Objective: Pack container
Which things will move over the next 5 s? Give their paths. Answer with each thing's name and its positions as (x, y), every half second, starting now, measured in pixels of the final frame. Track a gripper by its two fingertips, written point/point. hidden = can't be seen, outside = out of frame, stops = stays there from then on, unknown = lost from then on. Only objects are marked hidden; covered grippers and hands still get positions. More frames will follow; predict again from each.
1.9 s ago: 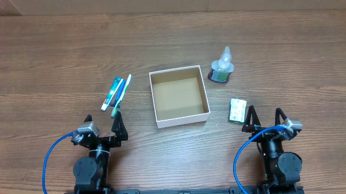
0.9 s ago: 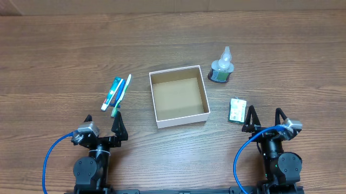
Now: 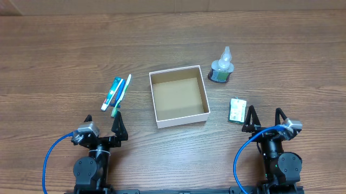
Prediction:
robot's right gripper: (252, 107)/(277, 109) (251, 107)/(277, 109) (238, 112)/(259, 110) (241, 64)/(268, 73) (231, 44)/(256, 51) (213, 59)/(240, 59) (216, 56)/(236, 59) (222, 58)/(234, 60) (225, 60)/(237, 61) (226, 60)/(234, 60) (229, 57)/(235, 57)

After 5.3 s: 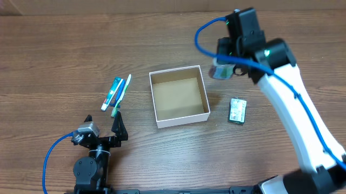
clear soap pump bottle: (224, 63) (196, 80) (195, 77) (194, 74) (192, 75) stops
robot's right gripper: (225, 48)/(232, 48) (189, 56)/(196, 54) (180, 55)/(186, 54) (191, 51)/(197, 50) (187, 57)/(194, 56) (184, 63)/(200, 60) (221, 55)/(245, 58) (239, 84)/(261, 89) (230, 106)/(251, 109) (230, 112)/(249, 115) (233, 114)/(246, 115)

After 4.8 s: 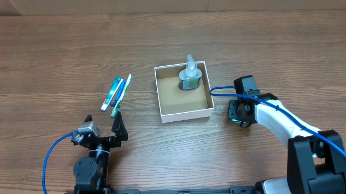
small green and white packet: (237, 110) (241, 99) (219, 99) (197, 100) (198, 101) (198, 101) (198, 101) (197, 102) stops
robot's right gripper: (233, 113)/(246, 115) (235, 101)/(248, 102) (195, 92)/(208, 89) (190, 97)/(202, 94) (186, 97)/(206, 92) (219, 85)/(240, 86) (241, 97)/(241, 97) (228, 107)/(228, 107) (212, 109)/(212, 109) (227, 105)/(229, 105) (239, 98)/(263, 107)

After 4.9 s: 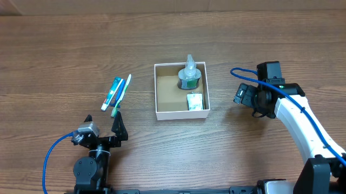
green and white toothbrush: (122, 96) (122, 96) (122, 96) (122, 96) (122, 96) (122, 96) (122, 96) (123, 96) (124, 94) (134, 88) (159, 81)
robot's left gripper: (92, 116)/(118, 113) (92, 116)/(118, 113) (106, 114)/(130, 116) (100, 128)/(128, 131) (92, 110)/(121, 105) (101, 94)/(127, 93) (104, 102)/(129, 101) (111, 109)/(131, 109) (120, 111)/(125, 111) (116, 92)/(120, 92) (151, 86)/(154, 87)

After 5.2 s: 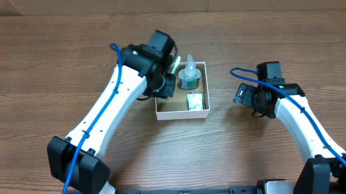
green and white toothbrush: (170, 78) (170, 92) stops
blue razor: hidden (118, 94) hidden hidden (118, 94) (118, 94) (118, 94) (119, 94) (119, 92) (118, 86) (125, 84)
toothpaste tube: hidden (112, 94) hidden hidden (112, 94) (112, 94) (112, 94) hidden hidden hidden (105, 92)
robot's left gripper: (164, 93)/(168, 93) (164, 103)/(168, 104) (159, 96)/(182, 97) (128, 97)/(154, 97) (117, 92)/(145, 91) (109, 98)/(134, 95) (113, 97)/(137, 96) (114, 95)/(138, 94) (112, 96)/(131, 95) (122, 97)/(124, 97) (129, 82)/(130, 82)

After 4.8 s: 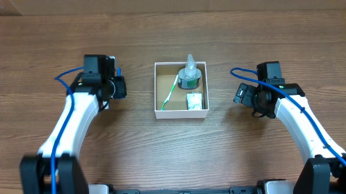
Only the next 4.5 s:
blue razor: (117, 82) (137, 87) (157, 93) (177, 99) stops
toothpaste tube: (105, 92) (105, 92) (105, 92) (105, 92) (105, 92) (105, 92) (105, 92) (106, 90) (130, 68) (162, 82)
robot's left gripper: (120, 86)/(121, 86) (160, 91)/(161, 91) (160, 89)/(183, 87) (92, 97)/(116, 85) (96, 105)/(119, 96) (100, 103)/(117, 96) (104, 99)/(109, 97) (106, 98)/(107, 97) (125, 75)/(127, 74) (163, 82)/(179, 81)

